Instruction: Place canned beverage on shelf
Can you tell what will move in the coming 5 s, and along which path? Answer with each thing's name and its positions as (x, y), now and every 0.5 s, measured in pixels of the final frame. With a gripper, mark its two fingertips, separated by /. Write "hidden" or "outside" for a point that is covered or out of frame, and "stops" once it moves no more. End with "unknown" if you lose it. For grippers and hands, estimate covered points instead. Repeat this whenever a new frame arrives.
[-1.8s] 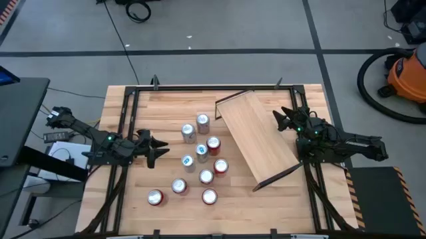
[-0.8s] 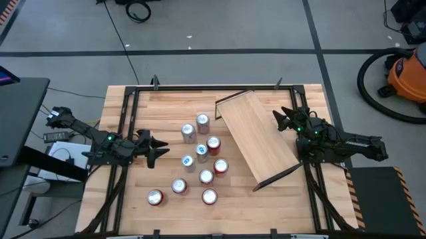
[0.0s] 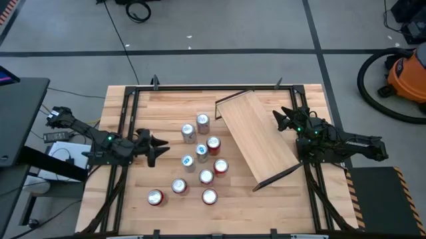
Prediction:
robot's left gripper: (168, 142)/(170, 147) (166, 130)/(166, 133) (165, 129)/(165, 131) (164, 127)/(163, 130) (167, 126)/(168, 130) (169, 125)/(172, 129) (171, 136)/(173, 140) (171, 141)/(172, 145) stops
robot's right gripper: (273, 110)/(282, 107) (284, 96)/(288, 97) (295, 89)/(293, 91) (288, 90)/(285, 90) (243, 109)/(247, 99) (224, 121)/(227, 108) (214, 144)/(216, 130) (219, 166)/(222, 151) (216, 173)/(218, 157) (217, 172)/(219, 157) (218, 174)/(222, 159)

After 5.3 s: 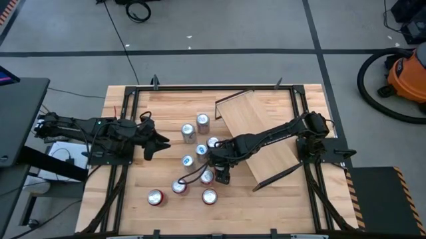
red soda can: hidden hidden (225, 155) (232, 130) (239, 110) (243, 104) stops
robot's left gripper: (169, 141)/(171, 146) (169, 141)/(171, 146) (169, 141)/(171, 146) (170, 138)/(172, 142) (170, 126)/(172, 128) (170, 125)/(172, 127) (169, 125)/(172, 127) (170, 125)/(172, 127) (171, 129)/(173, 131) (171, 134)/(173, 137) (171, 137)/(173, 140)
robot's right gripper: (218, 173)/(222, 159) (220, 169)/(222, 155) (225, 161)/(221, 147) (235, 135)/(230, 121) (242, 107)/(241, 94) (245, 107)/(244, 94) (244, 108)/(243, 93) (244, 103)/(249, 87) (237, 96)/(251, 86) (234, 101)/(250, 94) (235, 108)/(249, 101)

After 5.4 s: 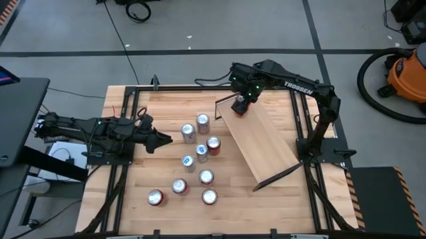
robot's right gripper: (238, 112)/(246, 103) (243, 119)/(241, 105) (245, 116)/(246, 100) (249, 108)/(251, 92) (246, 110)/(253, 94) (236, 122)/(247, 113) (222, 122)/(231, 112) (219, 121)/(229, 111) (221, 117)/(227, 110) (223, 111)/(229, 106) (226, 112)/(232, 107)

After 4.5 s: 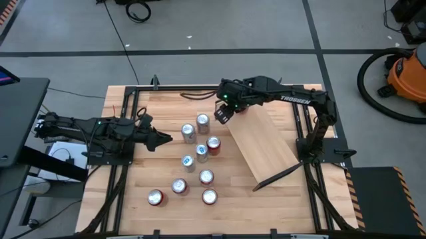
robot's left gripper: (171, 137)/(173, 139) (171, 137)/(173, 139) (171, 137)/(173, 139) (171, 137)/(173, 139) (171, 137)/(173, 139) (171, 137)/(173, 139) (171, 137)/(173, 139) (171, 136)/(173, 140) (170, 157)/(169, 162) (182, 161)/(183, 168) (192, 173)/(194, 178)
robot's right gripper: (223, 111)/(229, 106) (226, 112)/(232, 107) (225, 113)/(233, 106) (225, 112)/(234, 104) (226, 111)/(236, 103) (229, 108)/(240, 100) (226, 111)/(235, 104) (218, 138)/(224, 128) (212, 163)/(216, 150) (226, 183)/(226, 169) (222, 200)/(221, 184)

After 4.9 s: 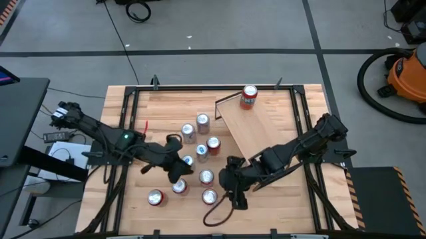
robot's left gripper: (191, 169)/(193, 173) (189, 182)/(191, 188) (179, 188)/(179, 196) (175, 190)/(175, 198) stops
robot's right gripper: (223, 197)/(222, 182) (220, 207)/(220, 191) (201, 217)/(201, 200) (202, 214)/(201, 193) (204, 207)/(205, 188) (208, 204)/(211, 187) (215, 204)/(215, 188) (229, 202)/(223, 187) (230, 204)/(228, 184) (221, 201)/(230, 183) (217, 202)/(229, 187)

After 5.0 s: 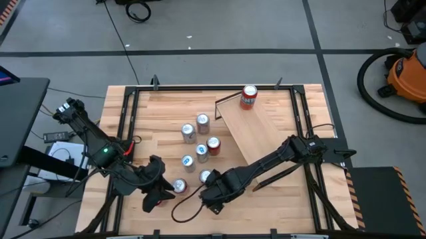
robot's left gripper: (174, 190)/(175, 197) (174, 191)/(174, 199) (174, 191)/(174, 199) (174, 190)/(174, 198) (191, 149)/(195, 155) (196, 137)/(200, 142) (196, 139)/(199, 145) stops
robot's right gripper: (217, 202)/(229, 187) (218, 203)/(229, 189) (223, 202)/(230, 189) (226, 177)/(234, 164) (228, 139)/(233, 126) (230, 123)/(236, 110) (223, 120)/(230, 108) (224, 117)/(232, 106) (226, 114)/(234, 103) stops

